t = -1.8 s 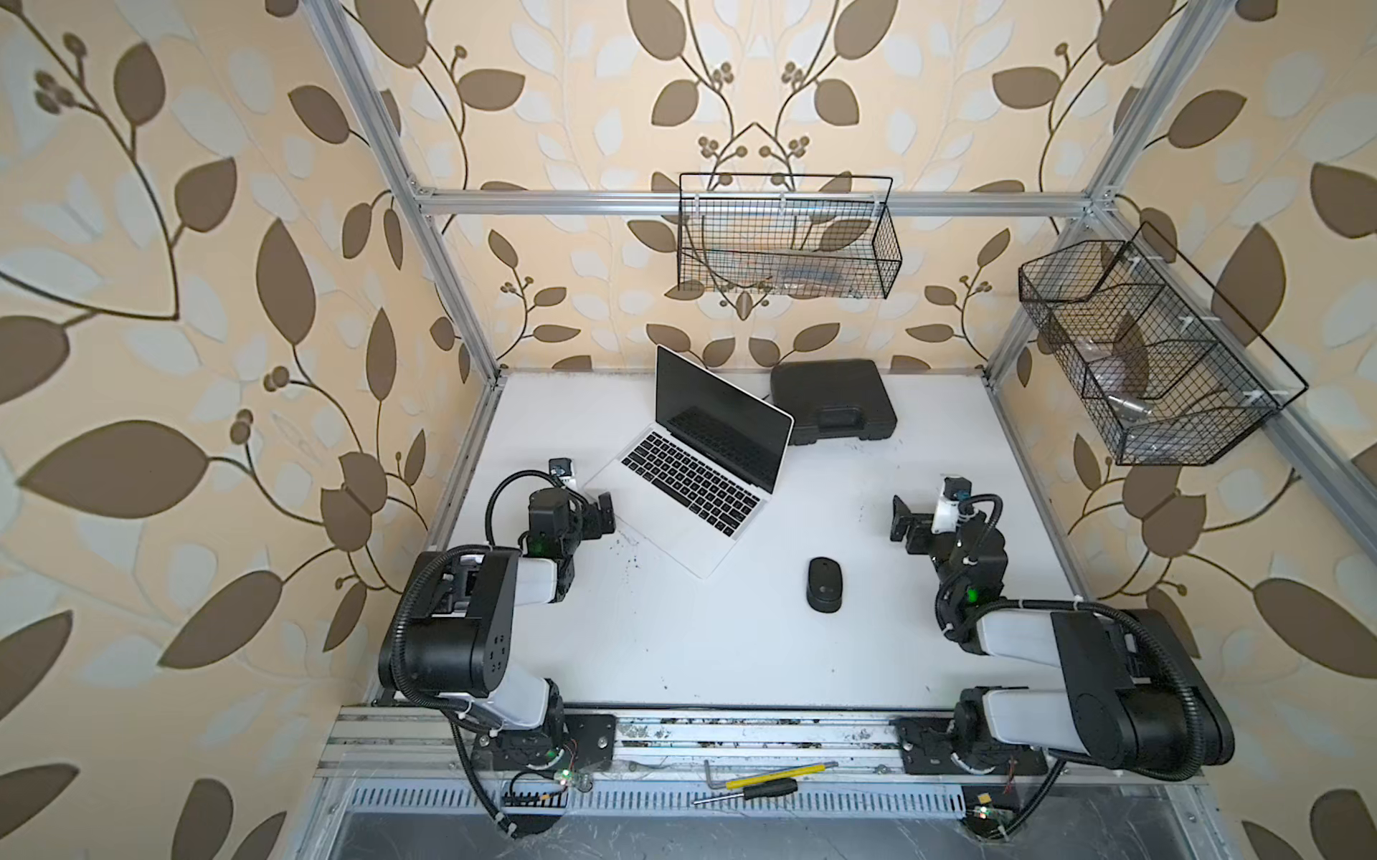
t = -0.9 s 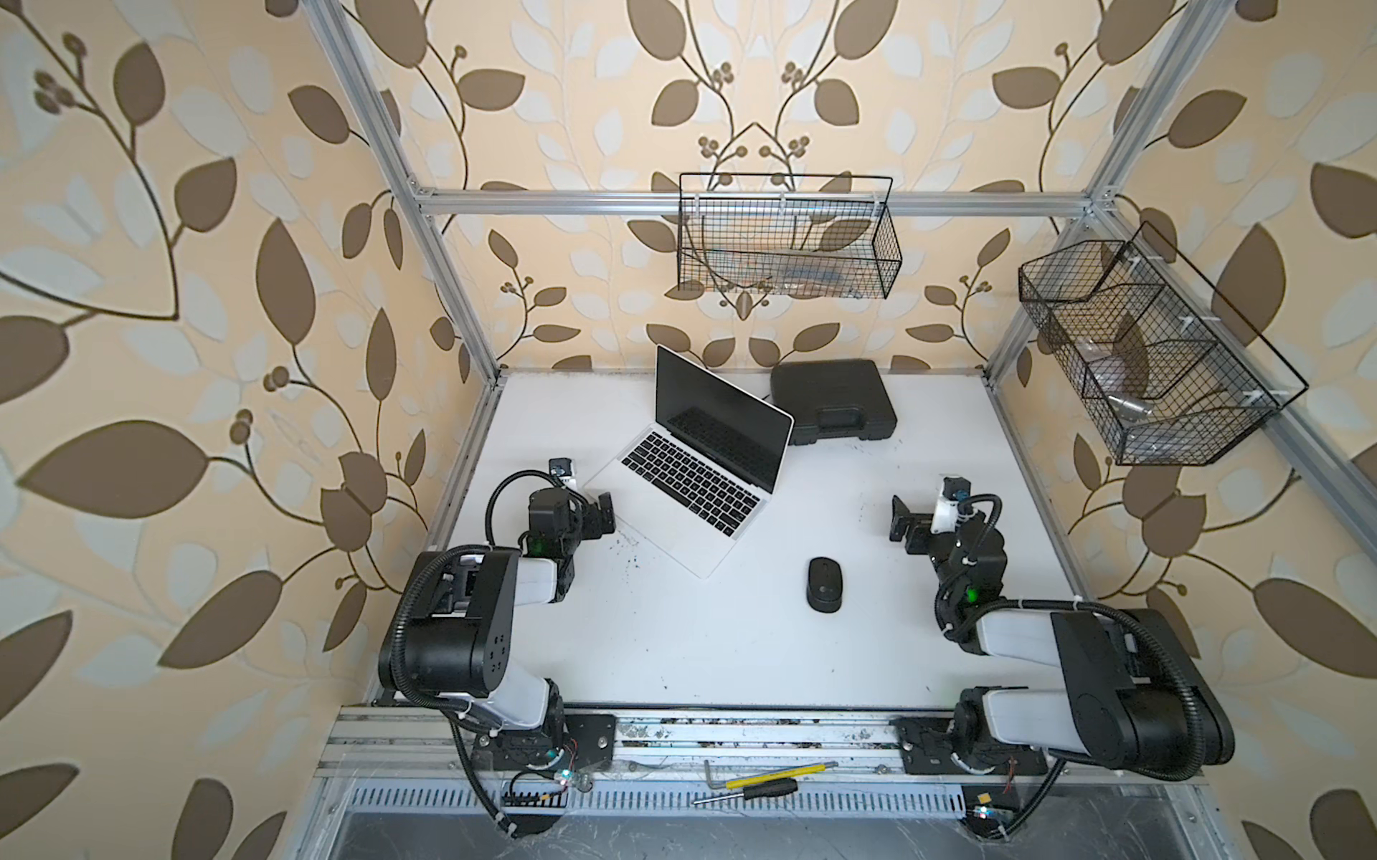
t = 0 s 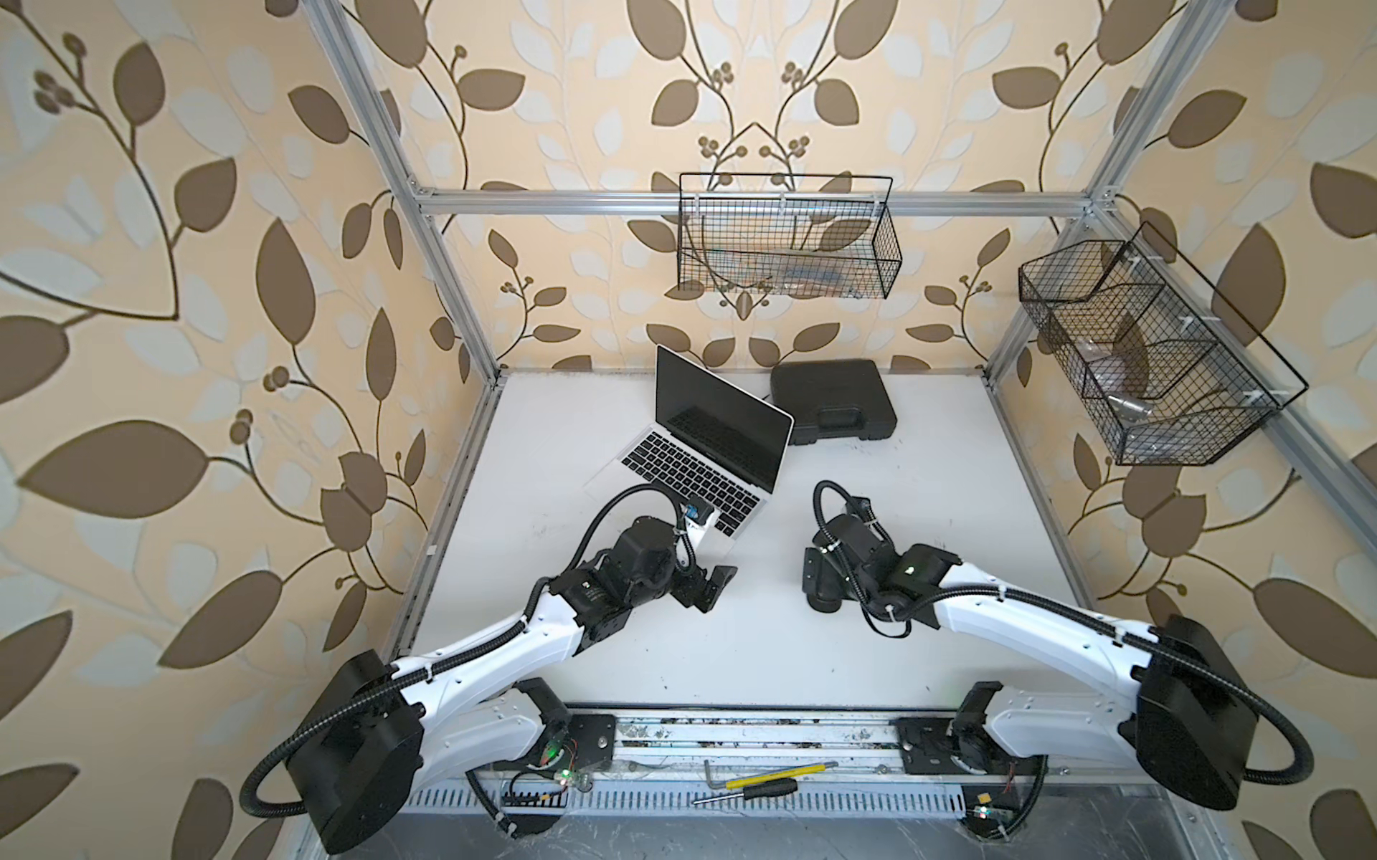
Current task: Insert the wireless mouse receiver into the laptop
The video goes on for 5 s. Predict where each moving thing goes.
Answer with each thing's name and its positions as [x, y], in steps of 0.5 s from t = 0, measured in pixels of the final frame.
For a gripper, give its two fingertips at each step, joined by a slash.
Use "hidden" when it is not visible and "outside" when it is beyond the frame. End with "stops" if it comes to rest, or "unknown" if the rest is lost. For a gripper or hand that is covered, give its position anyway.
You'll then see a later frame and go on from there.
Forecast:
black wireless mouse: [824, 585] [824, 585] [795, 569] [791, 593] [770, 592] [750, 590] [744, 594] stops
black mouse battery cover: hidden hidden hidden hidden hidden hidden [762, 593] [772, 598] [787, 610] stops
robot's left gripper: [689, 535]/[732, 568] [680, 549]/[724, 583] [716, 554]/[723, 617] [764, 574]/[762, 610] [766, 593]/[767, 608] [730, 601]/[737, 603] stops
robot's right gripper: [808, 567]/[864, 574] [810, 589]/[840, 590] [787, 571]/[807, 563] [774, 619]/[786, 606] [777, 599]/[799, 588] [772, 610]/[796, 574] [754, 608]/[773, 589] [761, 601]/[769, 593] [790, 580]/[810, 568] [757, 607]/[769, 600] [758, 593]/[769, 586]

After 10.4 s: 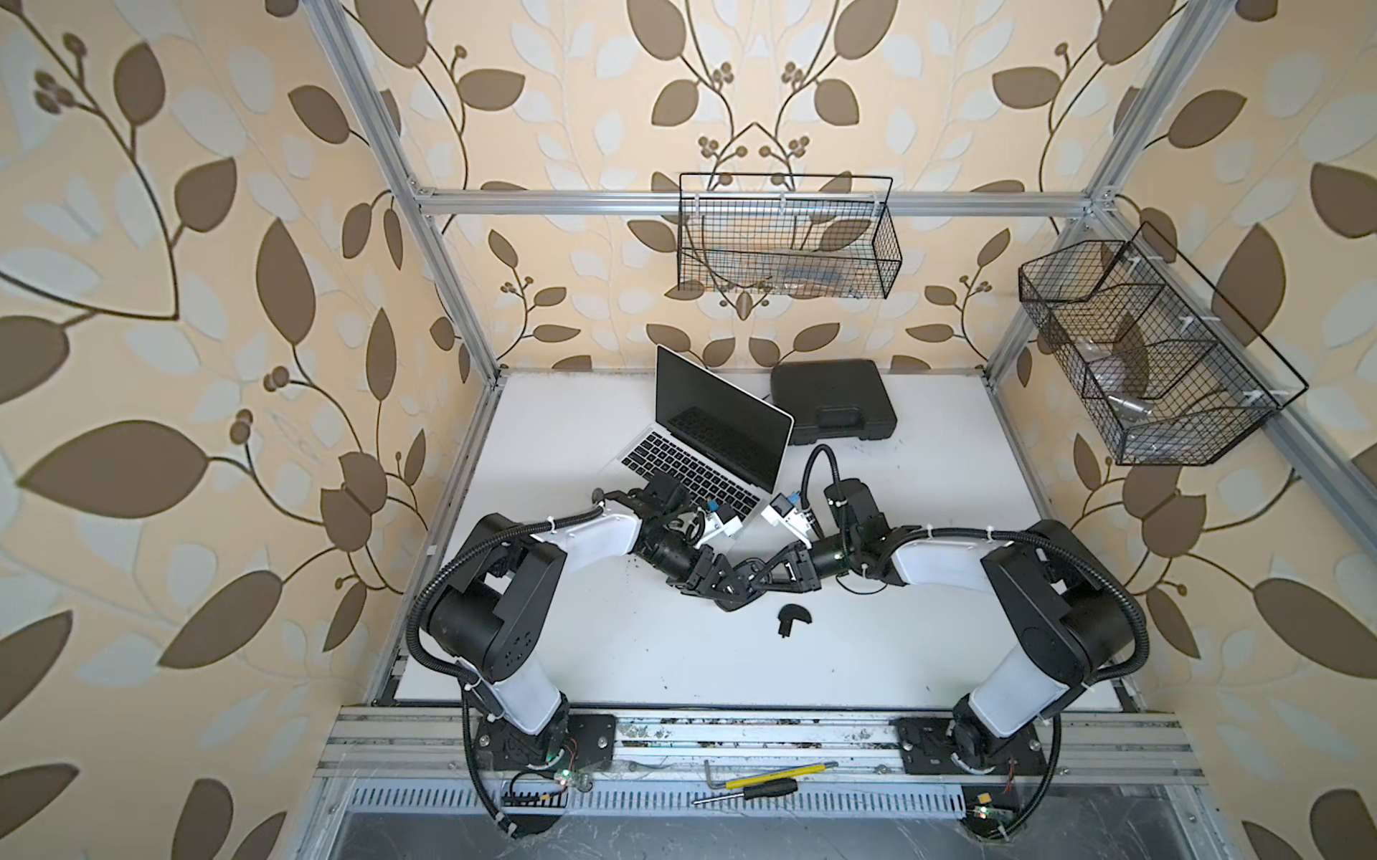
black wireless mouse: [740, 585] [744, 585] [744, 597] [742, 600] [739, 604] [731, 617] stops
robot's left gripper: [732, 598]/[745, 598] [741, 594]/[747, 594] [738, 609]/[745, 608] [738, 611]/[745, 610] [737, 610]/[744, 610] [723, 628]/[731, 627] [727, 615]/[735, 614] [710, 620]/[737, 618] [656, 563]/[698, 563] [641, 564]/[686, 561] [642, 565]/[687, 562]
robot's right gripper: [752, 584]/[754, 580] [760, 582]/[762, 575] [750, 580]/[763, 566] [748, 586]/[759, 575] [747, 591]/[758, 581] [736, 608]/[745, 601] [732, 625]/[734, 620] [772, 568]/[792, 550] [748, 607]/[766, 590] [759, 624]/[777, 607] [764, 630]/[781, 609]

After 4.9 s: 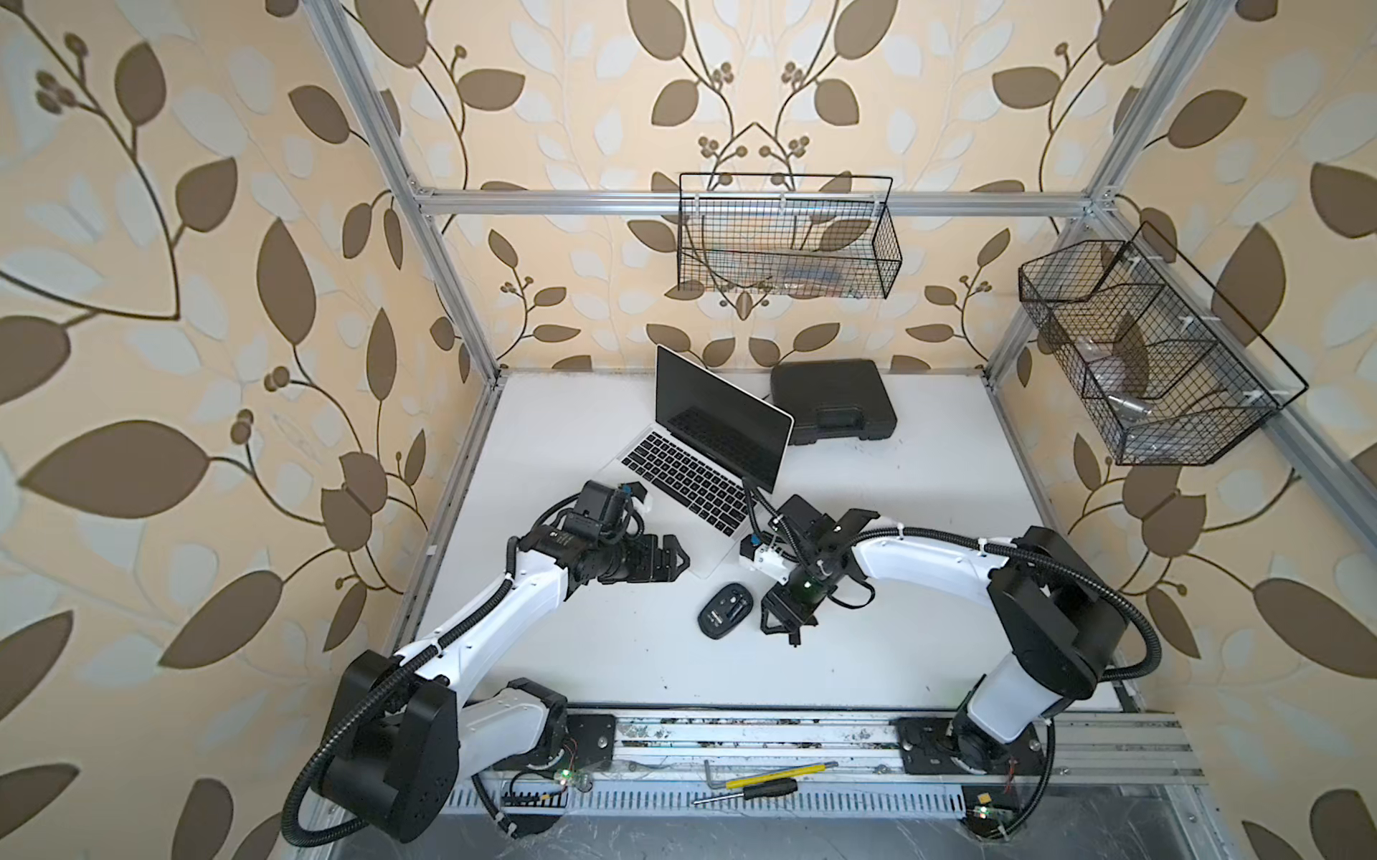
robot's left gripper: [642, 565]/[687, 562] [647, 567]/[690, 564] [650, 570]/[693, 566] [644, 566]/[687, 560] [630, 558]/[672, 548] [632, 558]/[674, 548] [632, 558]/[674, 548] [632, 559]/[674, 548] [605, 481]/[643, 467] [604, 465]/[639, 455] [603, 464]/[637, 456]
robot's right gripper: [764, 630]/[782, 610] [772, 616]/[781, 594] [775, 620]/[779, 598] [780, 615]/[782, 601] [796, 579]/[799, 572] [798, 582]/[807, 568] [804, 584]/[812, 572] [805, 581]/[810, 574] [790, 565]/[794, 561] [768, 530]/[772, 526] [765, 524]/[769, 520]

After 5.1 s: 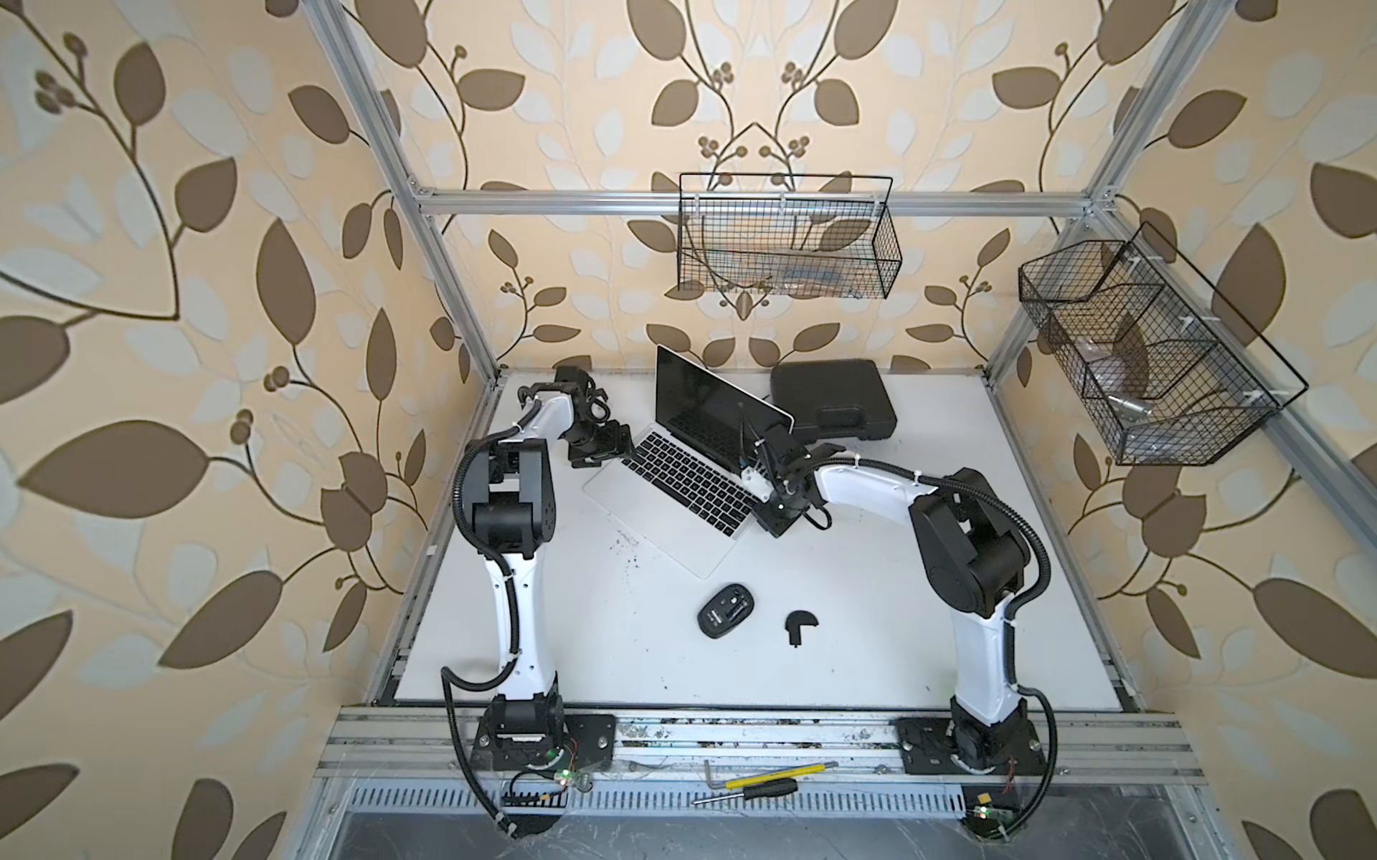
robot's right gripper: [765, 524]/[769, 520] [763, 524]/[767, 520] [763, 523]/[767, 519] [762, 523]/[766, 519] [761, 523]/[764, 519] [760, 519]/[764, 516] [752, 521]/[765, 509] [758, 503]/[772, 493] [763, 518]/[772, 512] [761, 517]/[770, 511] [779, 528]/[802, 513]

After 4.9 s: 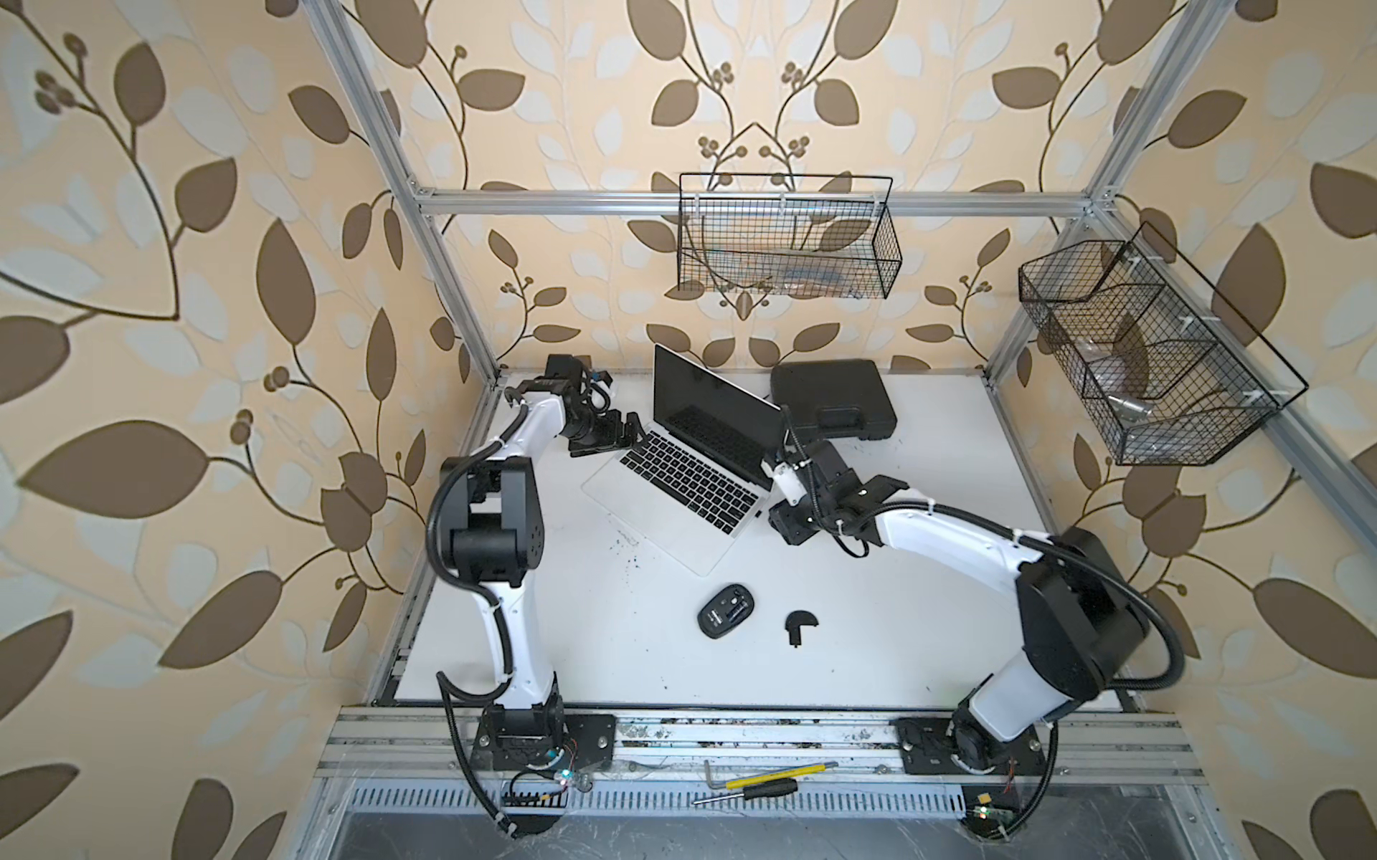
robot's left gripper: [608, 447]/[648, 442] [648, 531]/[691, 531] [650, 548]/[693, 547] [647, 552]/[691, 553] [697, 555]/[729, 602] [692, 557]/[721, 608] [692, 557]/[721, 608] [688, 556]/[718, 607] [687, 554]/[717, 606] [687, 554]/[717, 606] [715, 575]/[734, 638]
robot's right gripper: [771, 522]/[795, 507] [789, 613]/[808, 597] [783, 622]/[797, 611] [799, 640]/[809, 634] [809, 633]/[819, 628] [805, 637]/[815, 632] [796, 645]/[805, 640] [801, 632]/[810, 626] [779, 639]/[818, 606] [794, 644]/[813, 636] [800, 639]/[802, 638]

